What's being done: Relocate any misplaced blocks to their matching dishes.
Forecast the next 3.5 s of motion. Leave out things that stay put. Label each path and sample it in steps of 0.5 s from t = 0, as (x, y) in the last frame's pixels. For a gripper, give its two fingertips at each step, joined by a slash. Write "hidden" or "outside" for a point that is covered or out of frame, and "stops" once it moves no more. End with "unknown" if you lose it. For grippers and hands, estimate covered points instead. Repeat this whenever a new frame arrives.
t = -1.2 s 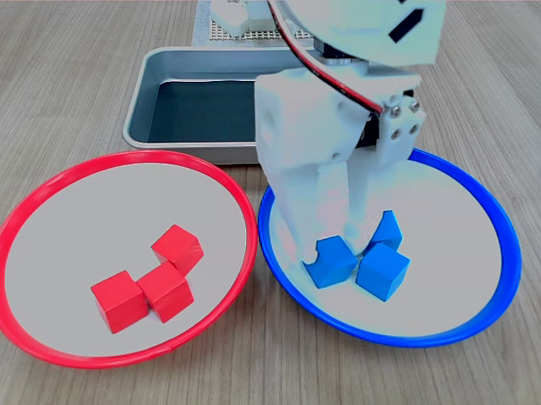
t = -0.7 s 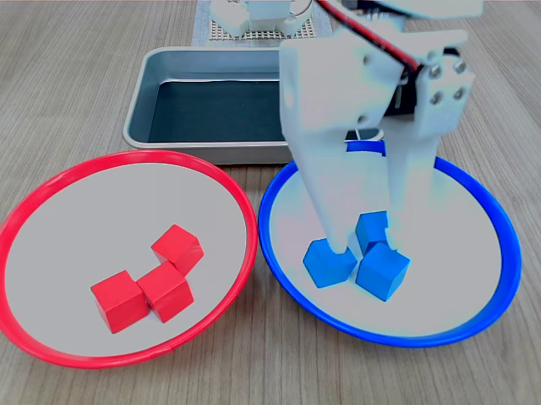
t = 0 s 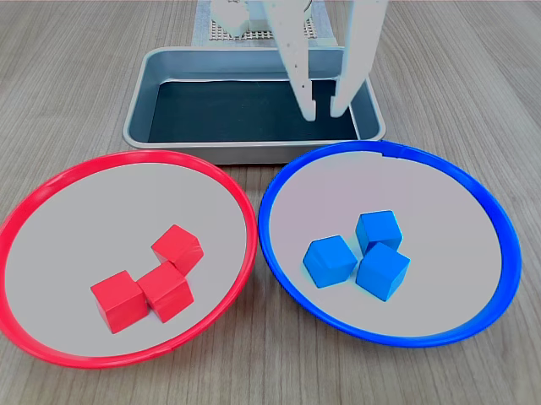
white robot gripper: (310, 118)/(336, 115) outside outside (265, 33)/(268, 43) (264, 68)/(266, 74) (260, 74)/(263, 81) stops

